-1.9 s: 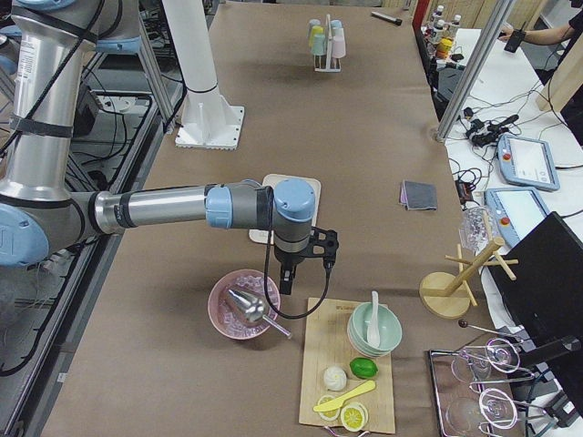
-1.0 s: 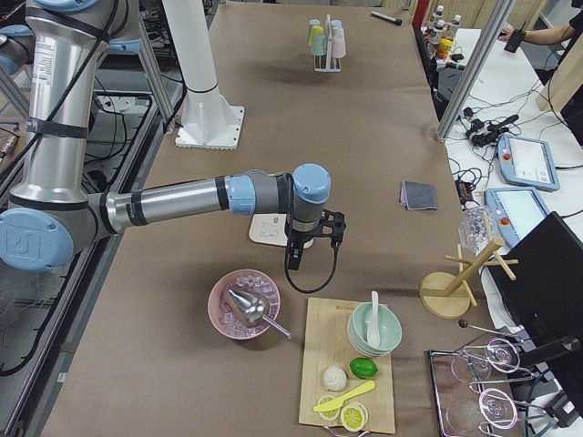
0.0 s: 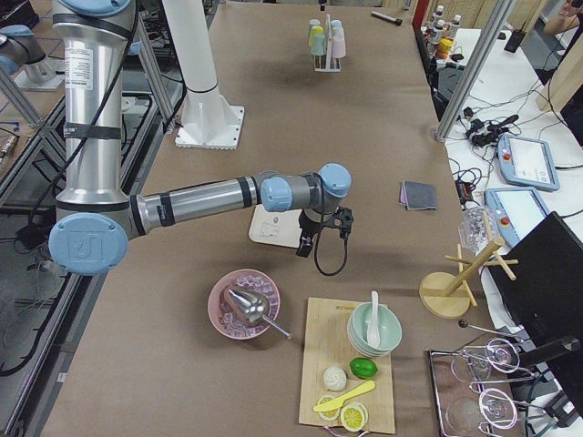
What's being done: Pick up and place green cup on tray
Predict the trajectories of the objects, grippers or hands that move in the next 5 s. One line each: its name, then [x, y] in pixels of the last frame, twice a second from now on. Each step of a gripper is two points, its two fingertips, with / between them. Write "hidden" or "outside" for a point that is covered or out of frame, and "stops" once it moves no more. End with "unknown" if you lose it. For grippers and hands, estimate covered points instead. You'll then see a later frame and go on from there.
robot's left gripper: [320, 6]/[321, 13] [319, 11]/[320, 18] [313, 20]/[311, 28] [300, 30]/[298, 40] [291, 39]/[286, 50] [284, 45]/[274, 57] [283, 48]/[268, 57] [278, 52]/[263, 57] [282, 50]/[268, 49] [284, 51]/[274, 46] [285, 54]/[279, 45]
robot's right gripper: [302, 230]/[300, 255] [300, 226]/[298, 249] [298, 229]/[296, 251] [294, 232]/[291, 254] [290, 234]/[289, 255] [287, 237]/[286, 252] [285, 239]/[284, 254] [284, 242]/[283, 255] stops

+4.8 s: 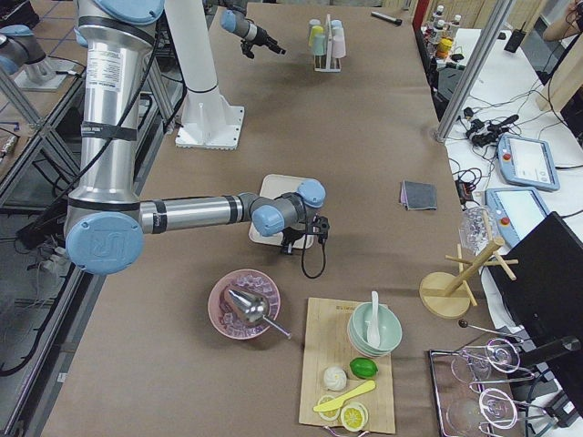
cream rectangular tray: [287, 210] [286, 211] [285, 212] [284, 212] [286, 206] [288, 201] [287, 192] [288, 176] [293, 160] [299, 144] [301, 133]
robot's left gripper: [284, 54]/[277, 46] [288, 53]/[283, 43] [292, 49]/[287, 39] [293, 50]/[287, 41] [293, 50]/[288, 41] [294, 50]/[289, 41] [295, 51]/[291, 43] [301, 48]/[296, 40] [307, 49]/[301, 42] stops
robot's right gripper: [284, 247]/[283, 254] [284, 248]/[283, 253] [284, 250]/[283, 251] [284, 249]/[284, 250] [285, 243]/[285, 245] [286, 233]/[286, 234] [285, 226]/[285, 227] [287, 213]/[287, 215] [298, 194]/[298, 195] [304, 174]/[304, 175] [309, 160]/[309, 162]

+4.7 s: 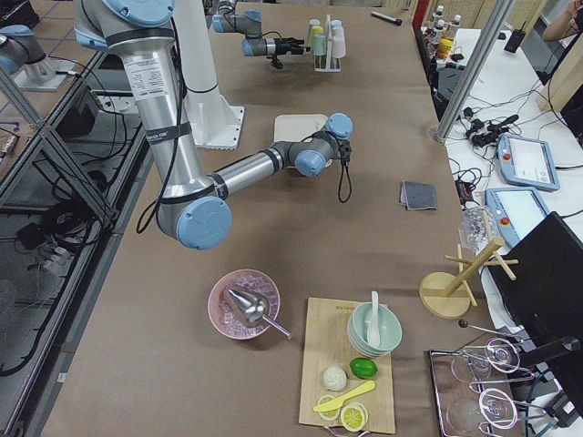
cream rectangular tray: [302, 139] [301, 129] [301, 119] [302, 112] [303, 109] [304, 109] [304, 110] [303, 112] [303, 114] stops
robot's right gripper: [306, 169]/[306, 170] [308, 156]/[308, 157] [306, 143]/[306, 144] [307, 135]/[307, 136] [307, 132]/[307, 133] [307, 132]/[306, 133] [304, 132]/[304, 133] [303, 134]/[303, 135] [309, 129]/[307, 141] [323, 133]/[321, 153] [331, 152]/[332, 174]

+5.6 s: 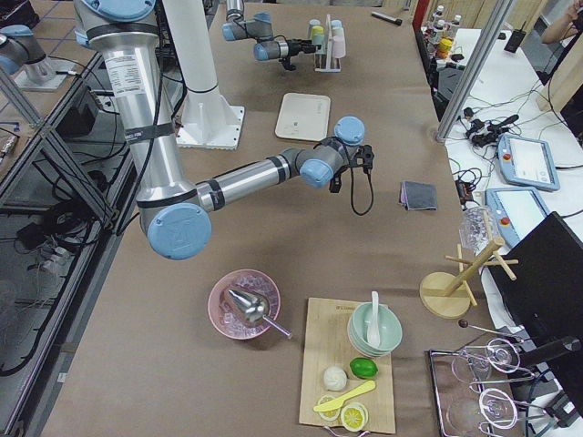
robot's right gripper: [331, 167]/[332, 190] [337, 176]/[337, 201] [332, 197]/[333, 223] [334, 222]/[332, 249] [332, 238]/[330, 266] [325, 248]/[324, 276] [320, 250]/[319, 279] [320, 248]/[319, 277] stops

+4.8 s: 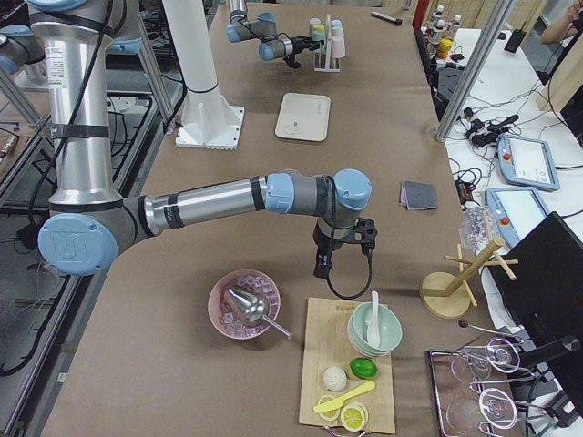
green cup: [319, 41] [319, 39] [319, 38] [320, 38] [320, 37] [321, 34] [322, 31] [324, 27] [325, 23] stops
robot's left gripper: [323, 44]/[315, 40] [323, 42]/[315, 38] [324, 41]/[316, 38] [324, 42]/[316, 39] [325, 41]/[317, 37] [327, 38]/[319, 34] [328, 35]/[320, 31] [328, 31]/[320, 27] [330, 25]/[321, 21] stops

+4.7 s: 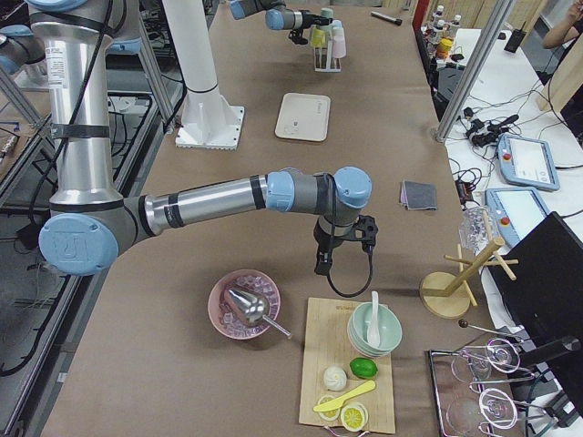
green cup: [326, 17] [327, 22] [328, 26] [327, 34] [323, 45] [318, 56] [315, 67] [315, 74] [315, 77] [313, 82] [311, 87]
robot's left gripper: [331, 22]/[322, 20] [334, 23]/[325, 22] [335, 24]/[326, 26] [333, 28]/[324, 34] [331, 36]/[322, 46] [320, 52]/[314, 65] [316, 66]/[310, 78] [316, 75]/[311, 86] [317, 78]/[312, 88] [317, 83]/[312, 94] [313, 88]/[310, 98]
robot's right gripper: [320, 242]/[318, 271] [319, 244]/[318, 273] [320, 246]/[319, 275] [323, 249]/[320, 278] [323, 252]/[320, 282] stops

